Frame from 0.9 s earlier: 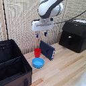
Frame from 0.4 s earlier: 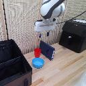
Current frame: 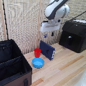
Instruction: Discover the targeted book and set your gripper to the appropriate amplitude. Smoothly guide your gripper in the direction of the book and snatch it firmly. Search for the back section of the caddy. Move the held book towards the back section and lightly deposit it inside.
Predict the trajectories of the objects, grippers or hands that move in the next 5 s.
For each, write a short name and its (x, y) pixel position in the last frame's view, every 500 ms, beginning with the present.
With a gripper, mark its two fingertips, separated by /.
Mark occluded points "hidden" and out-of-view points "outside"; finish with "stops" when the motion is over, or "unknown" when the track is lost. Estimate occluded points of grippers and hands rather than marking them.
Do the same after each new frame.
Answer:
dark blue book: (47, 50) (47, 50) (47, 50) (47, 50) (47, 50) (47, 49) (48, 46) (49, 39) (48, 33) (50, 28) (49, 24)
gripper: (53, 36)/(46, 37) (53, 39)/(47, 40) (52, 44)/(46, 45) (52, 47)/(46, 49) (49, 48)/(46, 49) (47, 48)/(45, 48) (50, 45)/(47, 45) (51, 36)/(48, 37) (48, 30)/(45, 30) (51, 25)/(48, 25) (51, 22)/(48, 21)

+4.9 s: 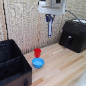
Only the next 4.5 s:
dark blue book: (50, 25) (44, 20) (37, 18) (25, 23) (14, 28) (7, 35) (4, 40) (4, 42) (3, 44) (5, 58)
gripper: (51, 22)/(48, 22) (47, 18)/(44, 17) (40, 16)/(37, 14) (28, 21)/(25, 19) (18, 25)/(16, 22) (12, 31)/(10, 28) (7, 36)/(5, 33) (8, 38)/(6, 34) (7, 40)/(5, 37) (6, 42)/(2, 36)

